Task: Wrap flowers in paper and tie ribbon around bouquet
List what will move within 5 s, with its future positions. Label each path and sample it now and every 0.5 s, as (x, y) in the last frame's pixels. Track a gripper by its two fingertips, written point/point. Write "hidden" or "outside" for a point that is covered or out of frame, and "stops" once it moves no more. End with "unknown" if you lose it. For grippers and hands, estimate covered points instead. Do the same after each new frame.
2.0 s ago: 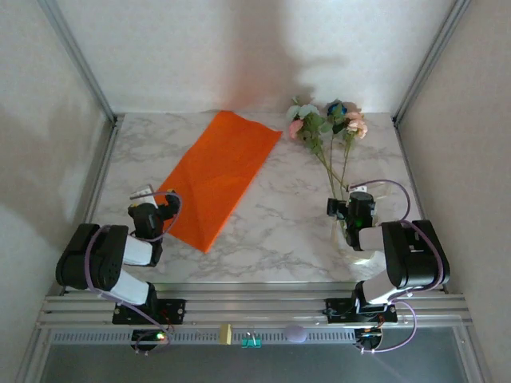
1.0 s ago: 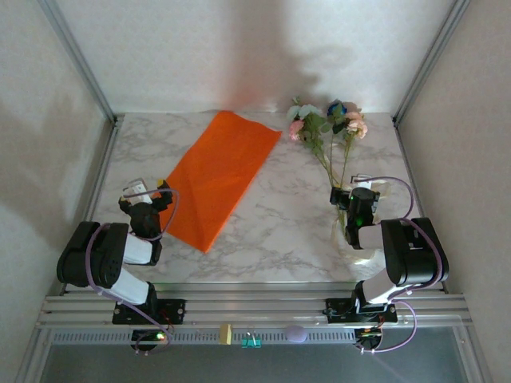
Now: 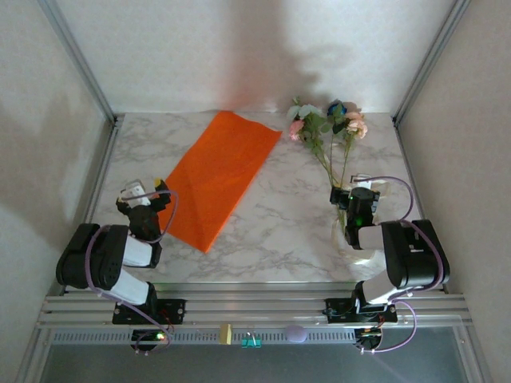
orange wrapping paper: (213, 179) (213, 179) (213, 179) (213, 178) (214, 177) (213, 172) (236, 177) (264, 186) (263, 188) (264, 189) (247, 196)
robot's left gripper: (128, 191)/(155, 180) (114, 146)/(140, 126) (147, 201)/(166, 185) (144, 209)/(156, 201) (153, 203)/(154, 203) (234, 168)/(234, 168) (311, 227)/(311, 228) (327, 233)/(336, 243) (287, 176)/(296, 175) (256, 215)/(259, 212) (236, 228)/(237, 225)
robot's right gripper: (339, 186)/(367, 190) (370, 115)/(399, 133) (274, 178)/(295, 180) (243, 201)/(262, 199) (243, 199)/(262, 198) (283, 176)/(301, 183) (329, 178)/(345, 192) (342, 188)/(360, 203) (332, 184)/(350, 194) (294, 204)/(308, 209) (289, 213)/(303, 216)

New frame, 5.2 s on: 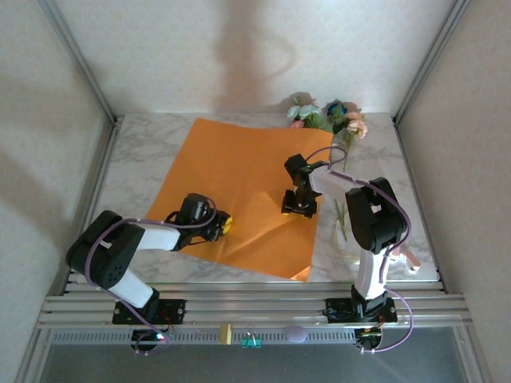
pale blue flower stem: (320, 149) (320, 149) (320, 149) (320, 149) (320, 149) (322, 147) (339, 121) (328, 96) (251, 129) (233, 154) (232, 158)
robot's left gripper: (228, 223)/(230, 219) (201, 192)/(203, 189) (192, 186)/(196, 179) (204, 201)/(206, 195) (206, 206)/(207, 201) (206, 206)/(207, 201) (209, 208)/(210, 203) (210, 212)/(211, 207) (208, 220)/(208, 214) (208, 218)/(208, 213) (211, 201)/(212, 196)
robot's right gripper: (287, 214)/(300, 217) (253, 237)/(266, 240) (277, 205)/(291, 211) (337, 160)/(349, 164) (321, 153)/(331, 155) (325, 155)/(326, 155) (336, 133)/(337, 133) (361, 99)/(363, 99) (242, 146)/(243, 146) (254, 145)/(266, 149) (341, 154)/(350, 156)

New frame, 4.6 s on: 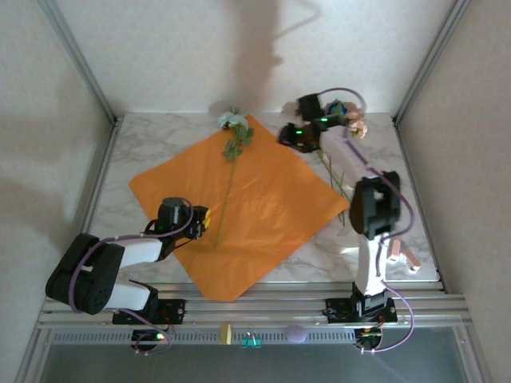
pink flower stem: (323, 154) (323, 154) (323, 154) (325, 151) (330, 119) (307, 111) (252, 156) (243, 155) stops
robot's left gripper: (208, 217)/(208, 211) (211, 202)/(211, 197) (211, 204)/(211, 199) (211, 205)/(212, 200) (211, 205)/(212, 200) (211, 206)/(212, 201) stops
robot's right gripper: (281, 142)/(292, 146) (336, 159)/(345, 160) (321, 165)/(329, 164) (325, 168)/(326, 168) (330, 145)/(331, 145) (274, 127)/(274, 127) (248, 165)/(249, 165) (234, 164)/(235, 165) (254, 145)/(268, 149) (354, 154)/(364, 158) (345, 158)/(355, 162)

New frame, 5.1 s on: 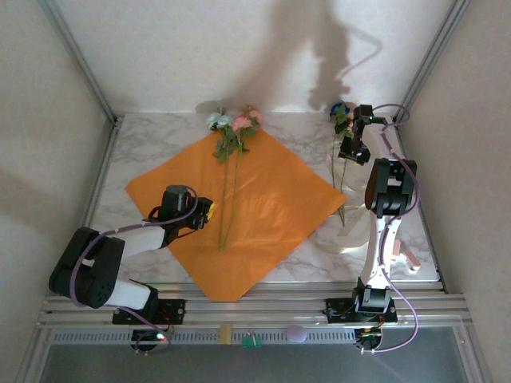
peach flower stem: (349, 149) (350, 149) (378, 108) (293, 154) (264, 162) (249, 160) stops
robot's right gripper: (344, 158)/(354, 162) (344, 164)/(347, 165) (368, 128)/(369, 129) (289, 154)/(290, 154) (251, 170)/(251, 170) (236, 169)/(246, 172) (319, 136)/(330, 139) (329, 150)/(335, 151) (330, 153)/(335, 154) (329, 148)/(334, 150) (327, 150)/(332, 152)

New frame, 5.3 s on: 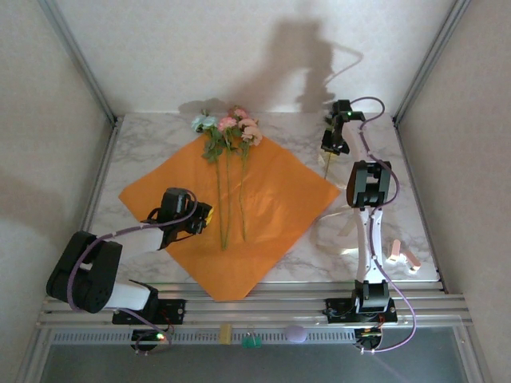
dark blue rose: (333, 138) (347, 124) (349, 89) (237, 138) (231, 140) (227, 146) stops
robot's left gripper: (210, 214)/(211, 210) (210, 214)/(211, 210) (210, 214)/(211, 210) (212, 213)/(212, 210) (210, 214)/(212, 208) (198, 220)/(201, 214) (199, 233)/(202, 230) (202, 235)/(204, 233) (202, 235)/(205, 233) (211, 234)/(213, 232) (219, 244)/(220, 244)
robot's right gripper: (330, 152)/(331, 153) (346, 138)/(346, 138) (345, 109)/(345, 109) (238, 153)/(238, 153) (230, 151)/(231, 151) (236, 159)/(249, 162) (242, 271)/(259, 274) (236, 278)/(250, 285) (240, 284)/(253, 292) (244, 284)/(247, 286) (246, 274)/(247, 274)

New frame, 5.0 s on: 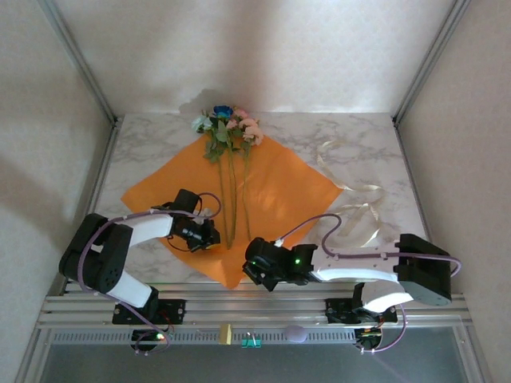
orange wrapping paper: (232, 205) (234, 201) (235, 198) (236, 196) stops
robot's left gripper: (219, 244)/(220, 244) (212, 229)/(214, 227) (207, 239)/(207, 239) (194, 219)/(202, 216) (194, 219)/(202, 216) (220, 234)/(225, 230) (215, 248)/(219, 246) stops
robot's right gripper: (246, 273)/(247, 273) (251, 257)/(251, 258) (255, 255)/(255, 255) (263, 232)/(263, 233) (252, 220)/(252, 220) (250, 222)/(250, 222) (252, 218)/(255, 226) (254, 244)/(255, 244) (255, 242)/(256, 243) (272, 241)/(273, 242) (291, 239)/(292, 240)

